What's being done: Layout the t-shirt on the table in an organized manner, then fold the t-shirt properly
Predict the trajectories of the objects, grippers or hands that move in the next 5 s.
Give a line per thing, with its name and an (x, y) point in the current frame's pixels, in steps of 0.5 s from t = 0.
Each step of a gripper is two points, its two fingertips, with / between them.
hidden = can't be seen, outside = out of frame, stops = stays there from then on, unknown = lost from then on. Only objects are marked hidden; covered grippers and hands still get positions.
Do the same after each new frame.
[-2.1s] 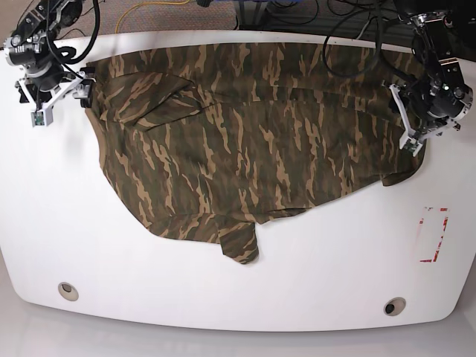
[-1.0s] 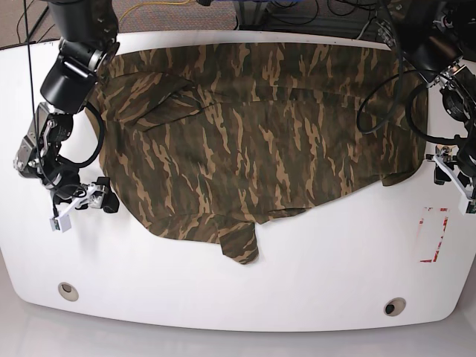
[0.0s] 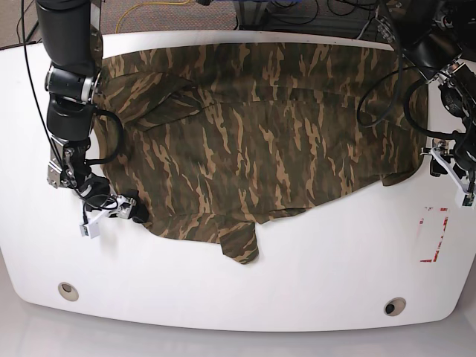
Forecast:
robot's left gripper: (451, 179)/(433, 177) (451, 174)/(432, 171) (458, 174)/(440, 172) (419, 187)/(403, 186) (402, 192)/(386, 189) (402, 190)/(386, 186) (393, 184)/(391, 183) (414, 190)/(412, 190) (420, 192)/(419, 192) (437, 192)/(435, 192) (437, 206)/(435, 206)
robot's right gripper: (145, 223)/(123, 218) (172, 226)/(149, 222) (165, 220)/(159, 219) (163, 219)/(161, 218) (164, 218)/(162, 218) (163, 218)/(160, 218) (162, 218)/(160, 218) (162, 218)/(160, 218) (162, 218)/(160, 218) (155, 218)/(153, 217) (150, 217)/(148, 217)

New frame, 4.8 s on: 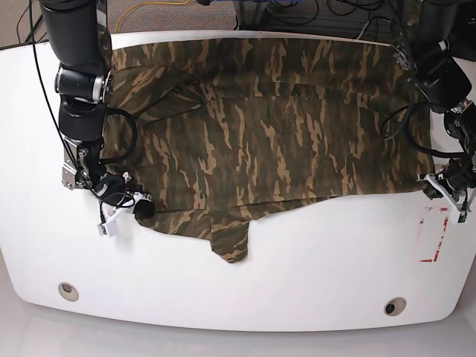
camouflage t-shirt: (254, 130) (257, 131) (257, 132) (255, 131) (252, 127) (245, 121) (239, 115) stops
robot's left gripper: (434, 198)/(433, 198) (438, 210)/(436, 210) (438, 212)/(436, 212) (437, 209)/(435, 209) (437, 196)/(435, 196) (444, 179)/(442, 179) (445, 153)/(443, 152) (433, 167)/(419, 165) (412, 186)/(393, 185) (404, 182)/(386, 181) (396, 191)/(377, 189)
robot's right gripper: (151, 217)/(148, 217) (150, 217)/(148, 217) (150, 214)/(148, 214) (149, 218)/(147, 218) (128, 207)/(125, 207) (112, 184)/(109, 185) (107, 158)/(104, 159) (113, 155)/(110, 156) stops

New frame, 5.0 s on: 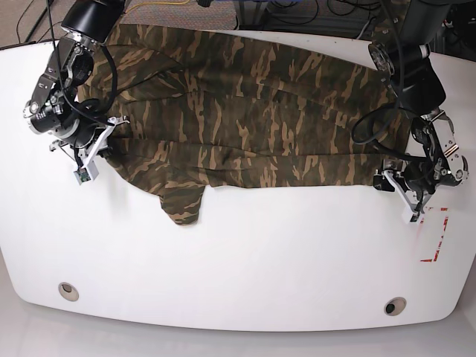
camouflage t-shirt: (237, 114) (237, 114) (237, 114) (238, 113) (239, 112) (239, 112) (239, 112) (237, 108) (239, 104) (238, 97) (237, 89)
robot's left gripper: (396, 191)/(377, 189) (393, 189)/(382, 187) (390, 189)/(389, 189) (399, 194)/(397, 193) (401, 189)/(398, 189) (401, 191)/(398, 190) (400, 188)/(399, 188) (413, 183)/(412, 183) (429, 178)/(428, 178) (431, 160)/(430, 160) (437, 144)/(436, 144)
robot's right gripper: (113, 154)/(110, 155) (113, 154)/(110, 155) (113, 154)/(110, 155) (113, 154)/(110, 155) (113, 154)/(110, 155) (113, 154)/(110, 155) (113, 154)/(110, 155) (100, 160)/(97, 160) (98, 161)/(97, 162) (108, 144)/(107, 144) (95, 123)/(94, 124)

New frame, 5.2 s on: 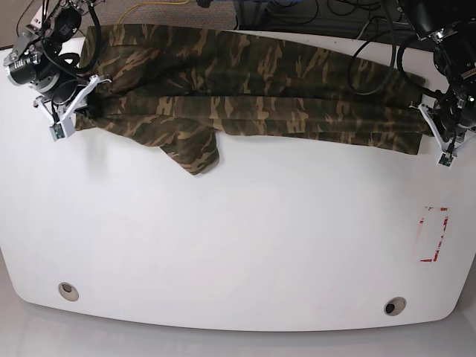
robot's left gripper: (437, 137)/(436, 137) (435, 122)/(434, 121) (441, 123)/(429, 117) (443, 130)/(430, 125) stops
robot's right gripper: (95, 115)/(94, 116) (98, 98)/(97, 98) (110, 90)/(81, 97) (85, 112)/(54, 115) (118, 149)/(86, 155) (134, 142)/(105, 143) (162, 143)/(136, 144) (167, 145)/(142, 146) (192, 145)/(167, 148) (198, 145)/(174, 149) (186, 147)/(186, 147)

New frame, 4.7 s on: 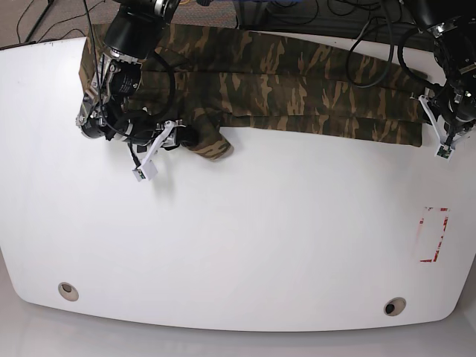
camouflage t-shirt: (239, 82) (239, 82) (239, 81) (241, 80) (241, 80) (241, 80) (241, 82) (241, 84) (242, 89) (245, 109) (248, 123)
robot's left gripper: (443, 131)/(429, 125) (443, 131)/(429, 125) (432, 124)/(420, 118) (431, 120)/(418, 114) (431, 120)/(418, 114) (431, 120)/(418, 115) (418, 125)/(404, 120) (403, 119)/(389, 114) (402, 130)/(390, 126) (403, 135)/(391, 131) (403, 139)/(390, 135)
robot's right gripper: (193, 145)/(178, 148) (185, 157)/(184, 157) (190, 143)/(189, 143) (196, 105)/(196, 105) (196, 75)/(196, 75) (197, 51)/(182, 67) (163, 78)/(148, 88) (137, 84)/(130, 87) (145, 99)/(137, 103) (144, 139)/(137, 142) (127, 148)/(119, 152)

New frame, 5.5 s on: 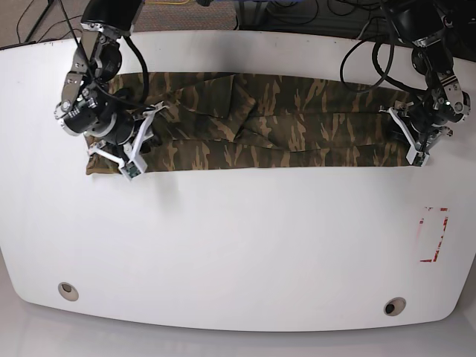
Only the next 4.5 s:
robot's left gripper: (403, 140)/(390, 136) (408, 139)/(395, 135) (408, 139)/(395, 135) (409, 142)/(396, 138) (420, 145)/(407, 141) (425, 149)/(412, 147) (439, 155)/(418, 153) (444, 142)/(426, 142) (447, 138)/(430, 140) (432, 138)/(415, 139)
robot's right gripper: (160, 144)/(151, 148) (183, 123)/(176, 127) (182, 104)/(174, 109) (192, 83)/(185, 90) (179, 98)/(172, 104) (159, 124)/(151, 129) (170, 126)/(162, 131) stops

